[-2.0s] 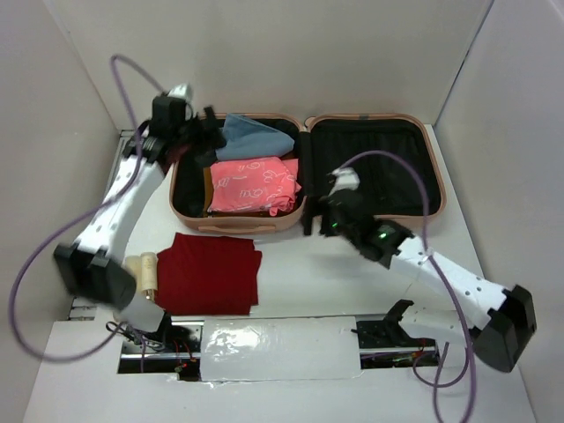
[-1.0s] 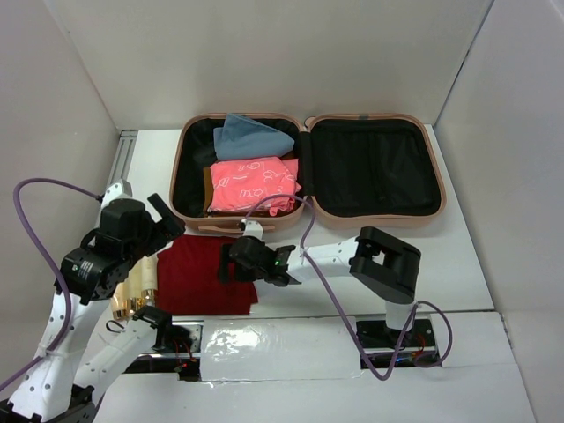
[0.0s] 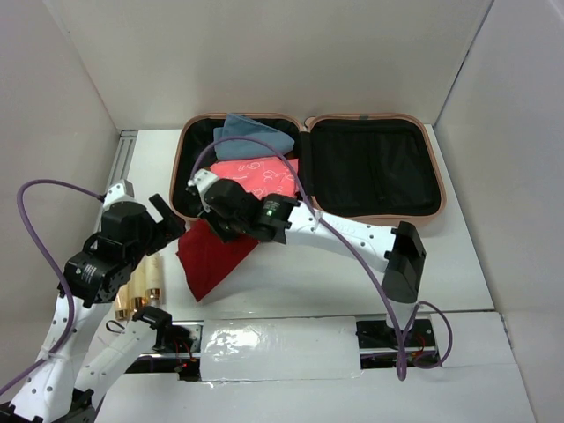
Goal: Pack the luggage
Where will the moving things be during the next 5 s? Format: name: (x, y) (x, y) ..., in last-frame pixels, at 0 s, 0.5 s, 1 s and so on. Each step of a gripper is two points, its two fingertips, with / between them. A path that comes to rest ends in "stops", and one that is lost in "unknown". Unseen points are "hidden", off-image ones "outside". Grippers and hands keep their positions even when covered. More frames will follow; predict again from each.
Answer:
dark red folded cloth: (215, 253) (208, 199) (208, 147) (240, 134) (250, 131) (250, 132) (253, 134) stops
cream bottle with gold pump and clear cap: (153, 280) (164, 279) (171, 279) stops
cream bottle with gold collar: (137, 284) (148, 281) (154, 280) stops
robot's left gripper: (154, 235)/(183, 219) (138, 230)/(166, 210) (138, 219)/(166, 198) (151, 205)/(179, 186) (175, 191)/(203, 177) (215, 132)/(241, 124) (237, 149)/(259, 142) (242, 156)/(265, 150) (239, 136)/(263, 130) (172, 191)/(200, 176) (164, 267)/(189, 248)
robot's right gripper: (213, 231)/(215, 229) (216, 170)/(218, 168) (216, 122)/(218, 121) (254, 116)/(256, 115) (274, 125)/(288, 121) (281, 119)/(296, 118) (268, 135)/(279, 134) (271, 140)/(281, 140) (271, 119)/(294, 116) (273, 140)/(299, 132) (285, 176)/(312, 170)

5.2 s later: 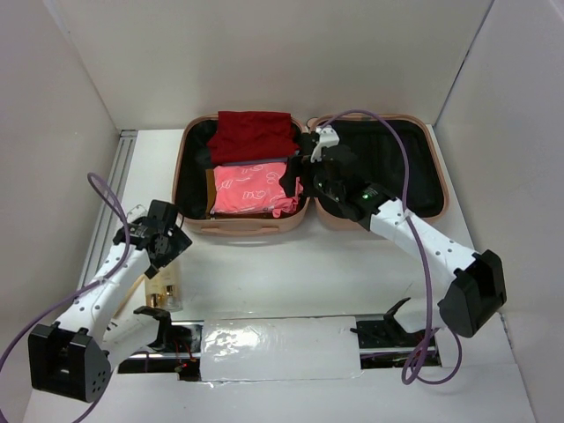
cream bottle with gold pump and clear cap: (171, 280) (175, 276) (178, 263) (183, 226) (195, 190) (201, 195) stops
pale green round jar: hidden hidden hidden hidden hidden (110, 277) hidden hidden (110, 277) (111, 276) (128, 257)
robot's left gripper: (158, 269)/(182, 248) (160, 276)/(182, 257) (171, 268)/(183, 257) (159, 206)/(175, 197) (192, 178)/(213, 178) (162, 191)/(191, 180) (138, 270)/(156, 246) (119, 284)/(129, 257) (105, 289)/(110, 261) (103, 289)/(108, 262) (118, 270)/(128, 246)
robot's right gripper: (280, 180)/(308, 174) (283, 181)/(311, 177) (283, 182)/(312, 179) (293, 195)/(321, 192) (311, 190)/(339, 189) (311, 190)/(338, 189) (299, 203)/(325, 200) (282, 209)/(309, 203) (276, 212)/(304, 205) (271, 213)/(299, 204) (271, 213)/(298, 204)

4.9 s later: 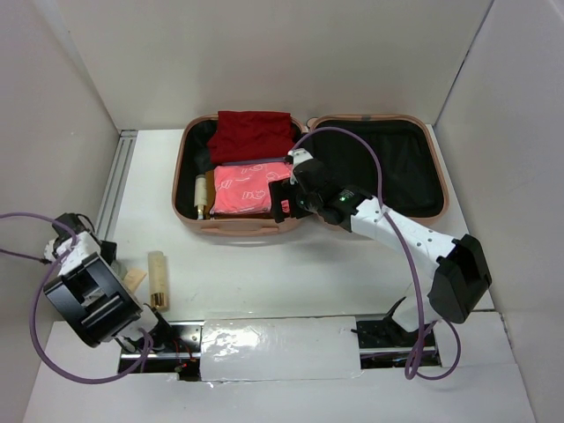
pink hard-shell suitcase: (310, 174) (312, 173) (325, 169) stops
dark red folded cloth: (253, 137) (255, 137) (266, 133) stops
cream bottle with gold pump and clear cap: (201, 196) (203, 195) (215, 191) stops
cream bottle with gold collar: (158, 280) (165, 281) (175, 283) (179, 284) stops
pale green round jar: (114, 272) (161, 219) (175, 195) (171, 221) (171, 221) (171, 221) (174, 214) (174, 157) (204, 138) (224, 165) (217, 171)
pink garment with white lettering: (256, 188) (259, 187) (272, 183) stops
blue folded cloth: (253, 144) (255, 143) (266, 139) stops
robot's left gripper: (106, 283)/(113, 259) (152, 220)/(170, 201) (169, 183)/(192, 172) (193, 159)/(208, 150) (141, 215)/(159, 191) (161, 228)/(177, 207) (167, 224)/(181, 206) (152, 170)/(169, 148) (198, 153)/(218, 138) (210, 157)/(233, 143) (171, 176)/(197, 157)
robot's right gripper: (271, 212)/(299, 203) (278, 212)/(305, 203) (297, 210)/(325, 204) (301, 209)/(329, 204) (302, 214)/(329, 209) (305, 214)/(332, 209) (308, 213)/(335, 208) (310, 211)/(337, 207) (312, 210)/(340, 206) (310, 212)/(338, 206) (270, 231)/(292, 212)

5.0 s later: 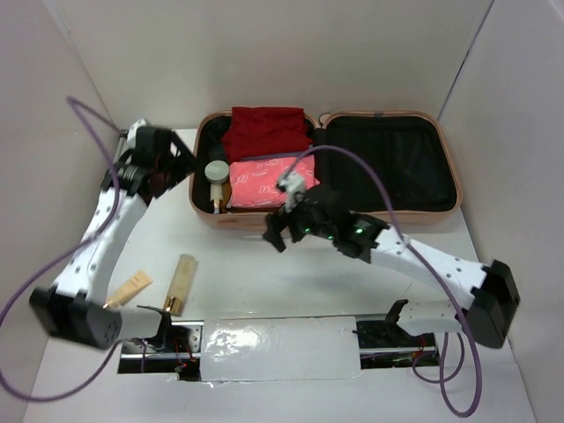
cream bottle with gold collar: (181, 285) (180, 284) (171, 283) (153, 280) (149, 279) (152, 279) (152, 279) (152, 281) (166, 282) (182, 295) (186, 299)
robot's left gripper: (169, 183)/(194, 164) (133, 229)/(156, 202) (111, 230)/(136, 201) (109, 234)/(136, 206) (117, 250)/(144, 229) (125, 247)/(149, 224) (141, 260)/(162, 236) (149, 264)/(172, 244) (171, 258)/(197, 245) (178, 256)/(204, 238) (155, 252)/(176, 226)
robot's right gripper: (263, 237)/(284, 215) (214, 285)/(203, 256) (196, 293)/(180, 268) (197, 295)/(181, 268) (225, 282)/(224, 248) (229, 280)/(232, 246) (231, 281)/(236, 246) (233, 284)/(237, 249) (235, 288)/(238, 253) (235, 289)/(238, 254) (213, 299)/(210, 265)

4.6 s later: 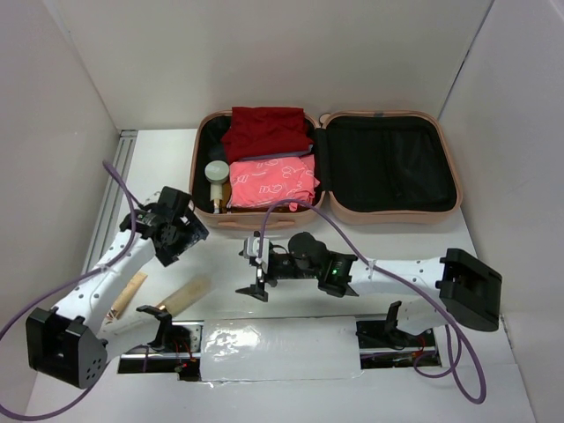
cream bottle with gold collar: (184, 297) (186, 300) (187, 302) (188, 304) (198, 269) (210, 206) (221, 141) (225, 152) (226, 156) stops
robot's left gripper: (177, 257)/(202, 238) (152, 248)/(172, 221) (137, 248)/(158, 221) (128, 247)/(150, 221) (127, 252)/(150, 226) (131, 250)/(153, 224) (140, 252)/(162, 228) (139, 250)/(160, 226) (138, 251)/(159, 226) (145, 270)/(159, 241) (150, 297)/(147, 266)
robot's right gripper: (235, 290)/(238, 255) (209, 298)/(204, 264) (201, 308)/(190, 279) (188, 309)/(182, 293) (202, 302)/(198, 286) (214, 183)/(227, 174) (214, 145)/(228, 146) (217, 152)/(230, 155) (208, 157)/(235, 158) (214, 145)/(243, 140) (235, 172)/(263, 164)

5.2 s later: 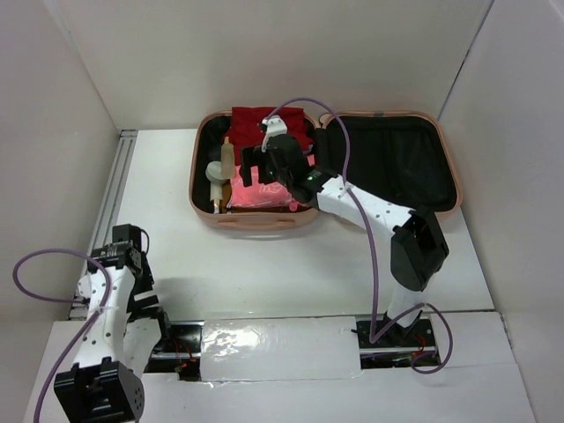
cream bottle with gold pump and clear cap: (216, 190) (216, 190) (216, 190) (216, 190) (216, 190) (216, 190) (216, 190) (216, 190) (216, 190) (219, 196) (224, 203)
cream bottle with gold collar: (227, 158) (227, 158) (227, 158) (227, 158) (227, 158) (228, 158) (228, 159) (227, 160) (227, 160) (228, 163) (229, 169)
pale green round jar: (217, 172) (217, 172) (217, 172) (217, 172) (217, 172) (217, 173) (216, 174) (215, 175) (215, 175) (217, 180) (221, 187)
beige tube with gold cap: hidden hidden hidden (124, 283) (159, 191) (211, 171) (217, 170) (219, 171) (219, 172) (222, 176) (225, 182)
robot's left gripper: (152, 301)/(144, 272) (144, 308)/(130, 284) (129, 308)/(114, 287) (120, 291)/(119, 289) (152, 196)/(154, 194) (220, 161)/(223, 160) (205, 153)/(217, 154) (194, 158)/(222, 158) (179, 167)/(206, 162) (188, 182)/(209, 178) (200, 188)/(201, 188)
robot's right gripper: (241, 171)/(268, 163) (247, 168)/(275, 159) (252, 166)/(280, 158) (256, 166)/(283, 158) (297, 161)/(326, 160) (366, 154)/(395, 166) (407, 164)/(433, 184) (453, 184)/(474, 208) (446, 192)/(467, 214) (445, 198)/(457, 212) (450, 191)/(451, 192)

